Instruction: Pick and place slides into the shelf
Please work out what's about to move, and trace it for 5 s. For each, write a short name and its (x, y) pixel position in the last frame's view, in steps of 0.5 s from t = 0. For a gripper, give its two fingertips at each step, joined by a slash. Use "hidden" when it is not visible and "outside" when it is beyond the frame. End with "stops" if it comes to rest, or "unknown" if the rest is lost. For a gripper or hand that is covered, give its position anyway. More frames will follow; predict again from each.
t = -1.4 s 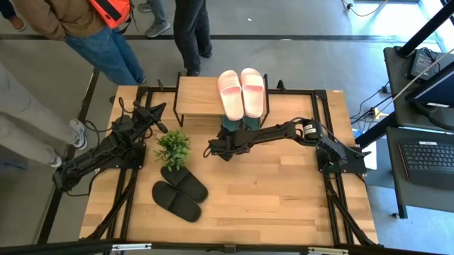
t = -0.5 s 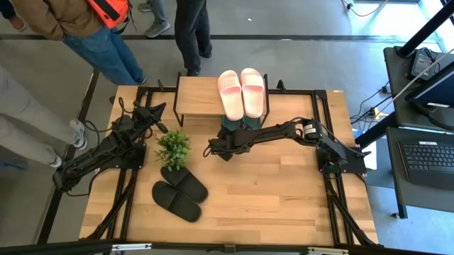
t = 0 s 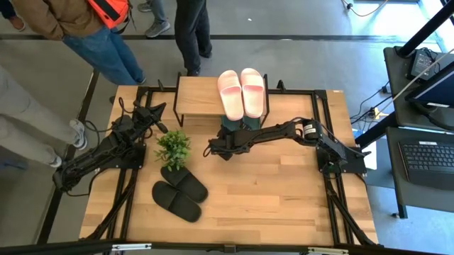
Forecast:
black slide sandal: (184, 183) (184, 183) (184, 183) (184, 183) (184, 183) (184, 183) (184, 183) (184, 183) (185, 183) (190, 182) (203, 179)
robot's right gripper: (232, 140)/(236, 135) (228, 140)/(233, 135) (225, 147)/(232, 137) (223, 168)/(228, 156) (205, 181)/(207, 168) (188, 186)/(186, 173) (185, 182)/(183, 169) (185, 176)/(184, 169) (185, 173)/(185, 171) (187, 174)/(187, 173) (205, 167)/(205, 167)

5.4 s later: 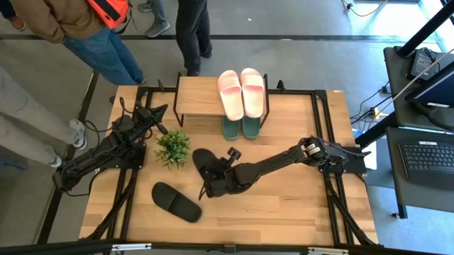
black slide sandal: (211, 169) (210, 160) (210, 151) (210, 142) (211, 140) (210, 140) stops
robot's right gripper: (214, 161)/(214, 161) (216, 148)/(216, 148) (215, 139)/(215, 138) (216, 134)/(216, 133) (216, 133)/(217, 132) (214, 137)/(218, 134) (212, 138)/(219, 133) (207, 143)/(214, 137) (209, 151)/(215, 144) (206, 175)/(208, 165) (202, 175)/(202, 166)

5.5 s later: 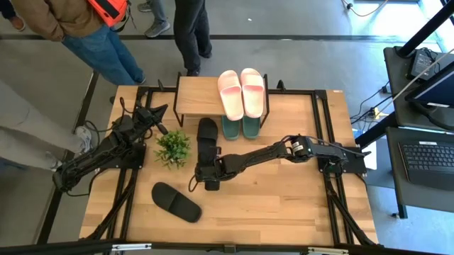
black slide sandal: (207, 141) (208, 141) (209, 139) (212, 132) (212, 126) (212, 121) (212, 117) (213, 114) stops
robot's right gripper: (206, 169)/(207, 163) (205, 168)/(206, 162) (205, 165)/(205, 164) (209, 156)/(209, 155) (209, 151)/(210, 150) (212, 147)/(212, 146) (215, 141)/(215, 141) (216, 136)/(216, 136) (218, 134)/(218, 133) (216, 133)/(216, 132) (214, 132)/(215, 130)

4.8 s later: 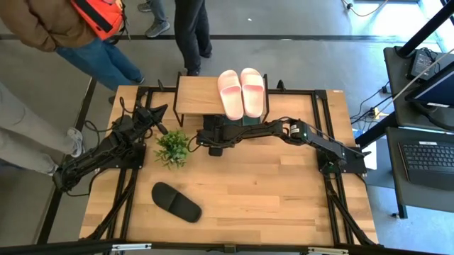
robot's left gripper: (168, 105)/(168, 105) (168, 105)/(168, 105) (168, 105)/(168, 105) (168, 105)/(168, 105) (171, 109)/(171, 109) (171, 112)/(171, 112) (171, 115)/(171, 115) (172, 119)/(172, 120) (175, 132)/(175, 132) (189, 145)/(189, 145) (197, 152)/(197, 152)
robot's right gripper: (214, 132)/(215, 130) (214, 132)/(215, 130) (214, 136)/(216, 128) (212, 147)/(213, 139) (205, 164)/(205, 155) (201, 166)/(201, 156) (202, 164)/(202, 154) (205, 162)/(204, 153) (206, 161)/(206, 152) (211, 158)/(212, 150) (217, 157)/(218, 149)

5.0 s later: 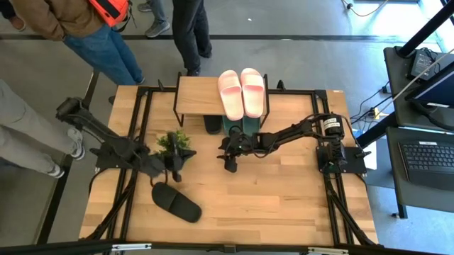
small green potted plant: (173, 149) (173, 149) (173, 148) (166, 143) (162, 142) stops
robot's left gripper: (197, 152)/(197, 152) (199, 159)/(199, 159) (198, 159)/(198, 159) (189, 152)/(189, 152) (183, 152)/(183, 152) (183, 156)/(183, 156) (185, 156)/(186, 162) (189, 164)/(190, 172) (188, 181)/(191, 189) (173, 188)/(178, 195) (170, 195)/(175, 201)
robot's right gripper: (217, 157)/(218, 149) (219, 158)/(220, 150) (218, 158)/(220, 150) (218, 158)/(220, 150) (218, 158)/(220, 150) (218, 158)/(220, 150) (219, 158)/(220, 151) (227, 162)/(227, 153) (242, 159)/(242, 150) stops

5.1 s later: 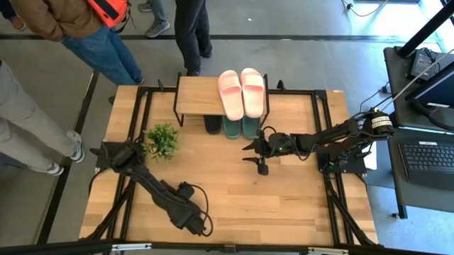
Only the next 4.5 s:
black slide sandal: (177, 202) (177, 202) (177, 202) (177, 202) (177, 200) (179, 199) (192, 192) (205, 179) (200, 166) (194, 153)
robot's left gripper: (167, 194)/(173, 200) (170, 198)/(176, 204) (171, 198)/(177, 204) (166, 195)/(170, 199) (167, 196)/(168, 197) (167, 196)/(168, 196) (189, 189)/(189, 190) (202, 169)/(202, 169) (198, 156)/(198, 157) (191, 144)/(192, 144)

